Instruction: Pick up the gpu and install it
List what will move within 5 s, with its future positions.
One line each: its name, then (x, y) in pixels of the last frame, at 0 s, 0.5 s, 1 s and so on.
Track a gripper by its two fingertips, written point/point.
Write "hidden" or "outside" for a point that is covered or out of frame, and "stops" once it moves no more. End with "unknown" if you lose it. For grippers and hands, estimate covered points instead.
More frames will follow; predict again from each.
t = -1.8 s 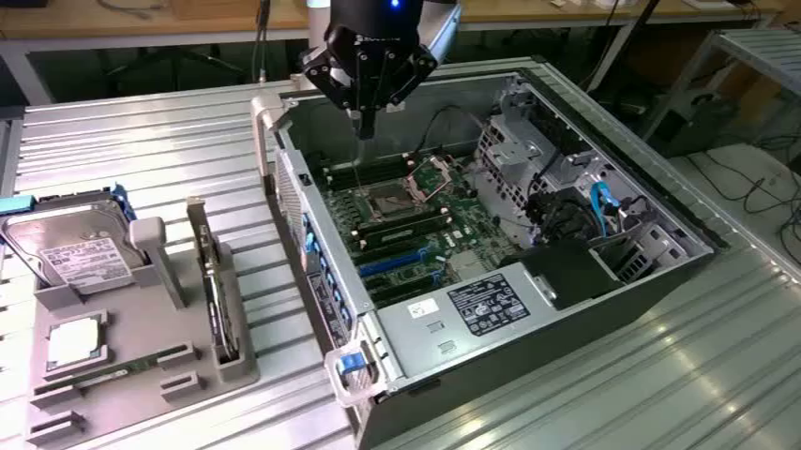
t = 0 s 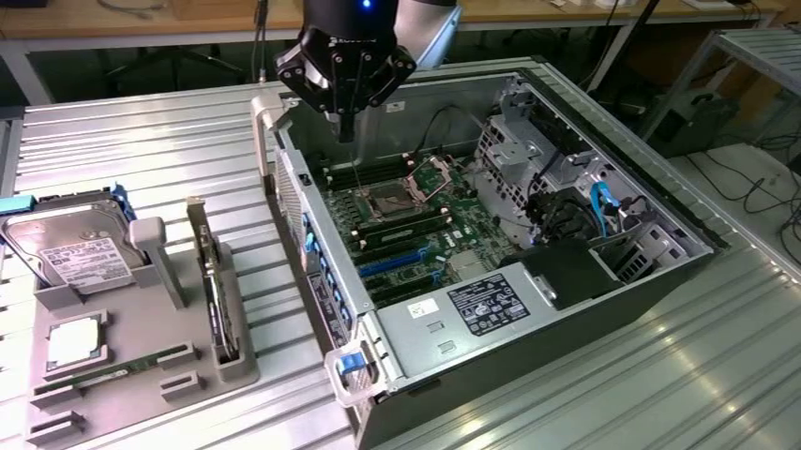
gripper: (344, 136)/(344, 136) (341, 137)/(340, 137) (337, 137)/(337, 138) (334, 138)/(333, 138) (330, 139)/(329, 139) (325, 139)/(325, 140) (321, 140)/(320, 140) (316, 141)/(316, 141) (312, 142)/(311, 142) (307, 143)/(307, 143) (302, 143)/(302, 143)

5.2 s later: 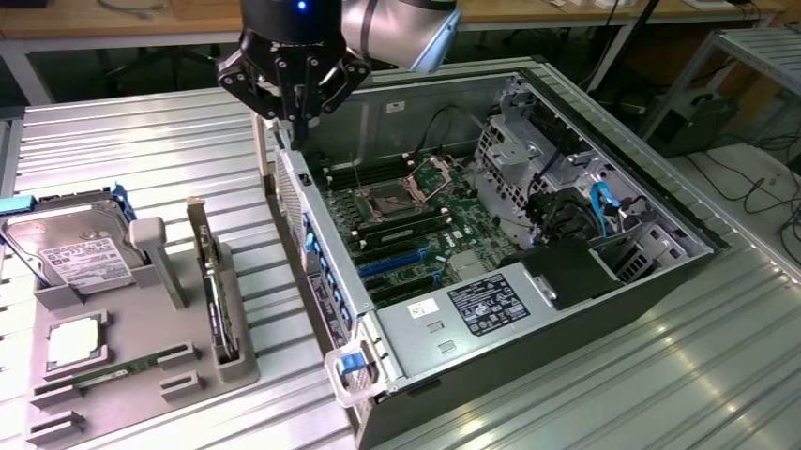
gripper: (300, 144)/(300, 144) (295, 145)/(294, 145) (288, 146)/(288, 146) (283, 147)/(282, 147) (276, 148)/(275, 148) (269, 149)/(269, 149) (263, 150)/(262, 150) (256, 151)/(255, 151) (247, 153)/(246, 153) (235, 158)/(235, 158) (227, 169)/(227, 169)

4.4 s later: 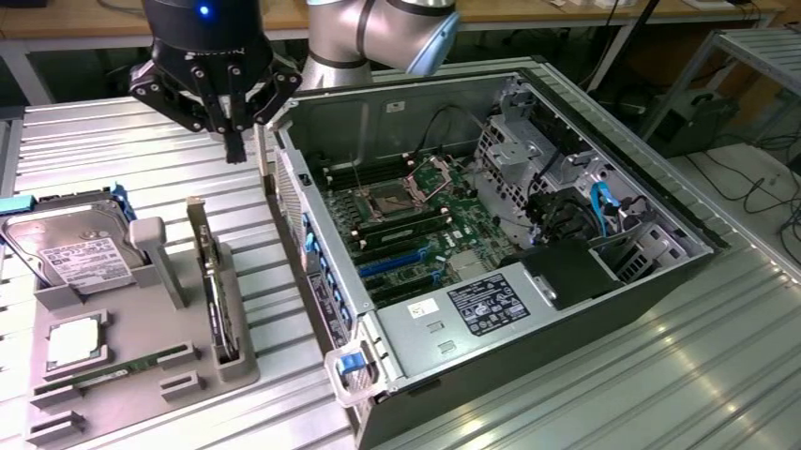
gripper: (237, 157)/(236, 157) (230, 165)/(229, 166) (218, 179)/(217, 179) (206, 186)/(206, 186) (188, 190)/(187, 190) (171, 194)/(170, 195) (171, 195)/(170, 195) (197, 188)/(140, 197) (208, 184)/(127, 197) stops

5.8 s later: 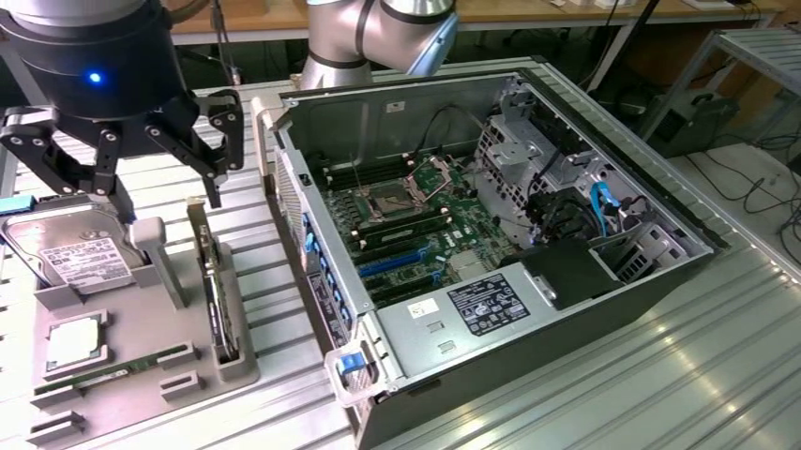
gripper: (212, 201)/(133, 215) (216, 213)/(138, 227) (223, 221)/(147, 235) (227, 230)/(153, 244) (228, 236)/(156, 250) (229, 241)/(158, 255) (231, 247)/(161, 261) (232, 253)/(163, 267) (233, 259)/(166, 273) (235, 264)/(169, 278) (236, 270)/(171, 284)

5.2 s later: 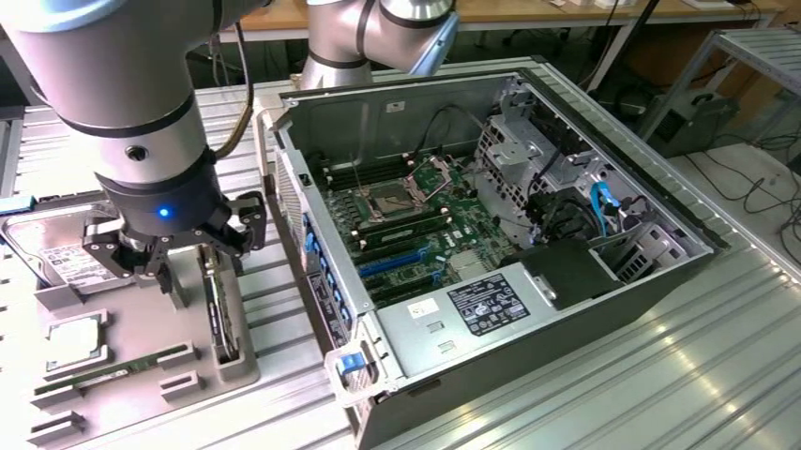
gripper: (236, 272)/(172, 286) (237, 276)/(174, 292) (238, 281)/(177, 296) (239, 285)/(179, 301) (241, 292)/(181, 307) (242, 296)/(183, 311) (240, 301)/(189, 315) (231, 307)/(202, 314) stops

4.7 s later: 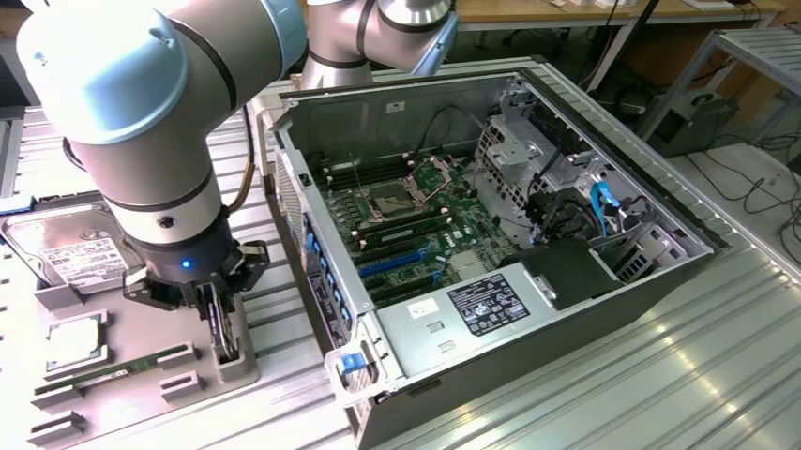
graphics card: (215, 289) (215, 289) (215, 289) (215, 289) (215, 289) (215, 289) (213, 286) (210, 281) (206, 278) (204, 273) (202, 270)
gripper: (228, 308)/(206, 314) (228, 309)/(206, 315) (228, 309)/(206, 315) (226, 310)/(209, 315) (226, 310)/(209, 315) (226, 310)/(209, 315) (224, 306)/(207, 310) (222, 300)/(205, 305) (221, 295)/(203, 300) (219, 290)/(201, 295) (217, 285)/(199, 290)

